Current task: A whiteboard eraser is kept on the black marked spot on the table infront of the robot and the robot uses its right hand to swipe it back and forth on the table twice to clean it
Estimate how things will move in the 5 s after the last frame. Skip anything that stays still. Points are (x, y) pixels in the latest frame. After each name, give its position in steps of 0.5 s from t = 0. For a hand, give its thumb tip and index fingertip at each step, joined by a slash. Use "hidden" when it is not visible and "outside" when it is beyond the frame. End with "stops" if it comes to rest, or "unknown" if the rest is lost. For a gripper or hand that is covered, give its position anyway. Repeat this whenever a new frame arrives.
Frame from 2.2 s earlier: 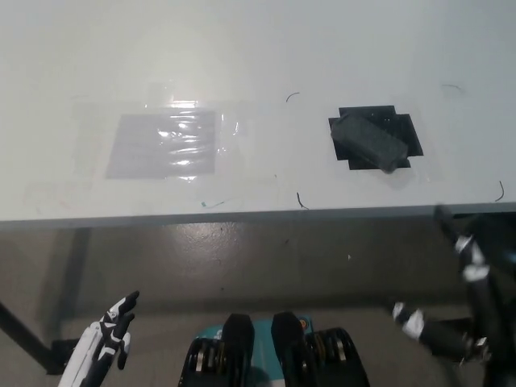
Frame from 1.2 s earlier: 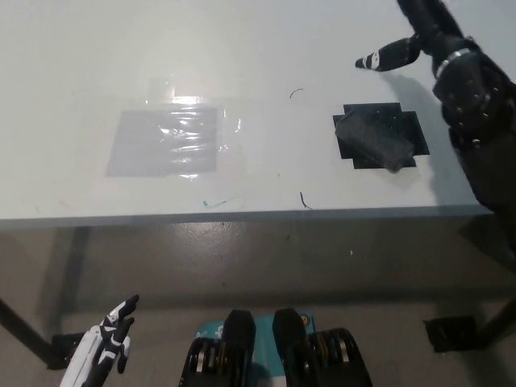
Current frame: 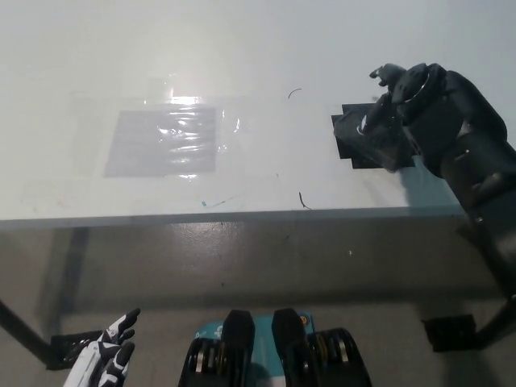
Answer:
dark whiteboard eraser: (373, 141) (372, 141) (368, 140) (365, 123) (352, 127) (323, 141) (278, 156) (260, 158) (337, 142) (436, 137) (476, 140)
left robot hand: (132, 344)/(139, 310) (131, 347)/(139, 311) (136, 346)/(143, 310) (140, 340)/(144, 302) (138, 333)/(144, 295) (133, 346)/(140, 310) (132, 374)/(138, 340) (134, 371)/(139, 336) (132, 370)/(138, 335) (131, 368)/(136, 332) (130, 363)/(136, 325)
right robot hand: (360, 132)/(371, 76) (372, 163)/(391, 107) (368, 160)/(385, 105) (356, 139)/(384, 105) (339, 144)/(369, 97) (308, 156)/(339, 98) (265, 172)/(288, 115) (249, 172)/(269, 125) (329, 152)/(349, 120) (426, 147)/(450, 113) (463, 153)/(493, 110)

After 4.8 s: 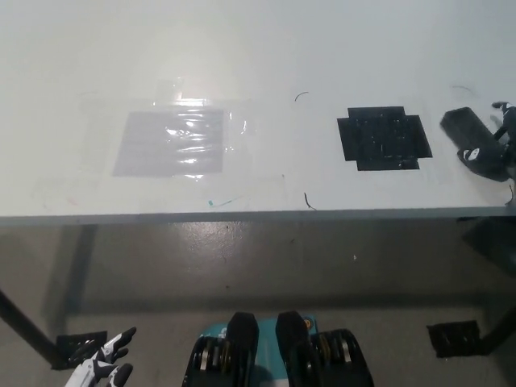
dark whiteboard eraser: (473, 141) (479, 139) (473, 133) (430, 129) (387, 132) (340, 128) (340, 132) (348, 132) stops
left robot hand: (130, 365)/(135, 328) (131, 359)/(136, 321) (130, 358)/(135, 322) (130, 352)/(135, 315) (130, 354)/(134, 317) (129, 360)/(133, 323) (129, 366)/(132, 329) (130, 364)/(133, 328) stops
right robot hand: (460, 154)/(493, 105) (468, 152)/(492, 118) (460, 148)/(485, 109) (419, 145)/(443, 103) (375, 147)/(403, 98) (330, 139)/(353, 104) (329, 144)/(350, 103) (338, 140)/(364, 89) (368, 101)/(410, 37) (379, 131)/(430, 72) (374, 289)/(416, 221)

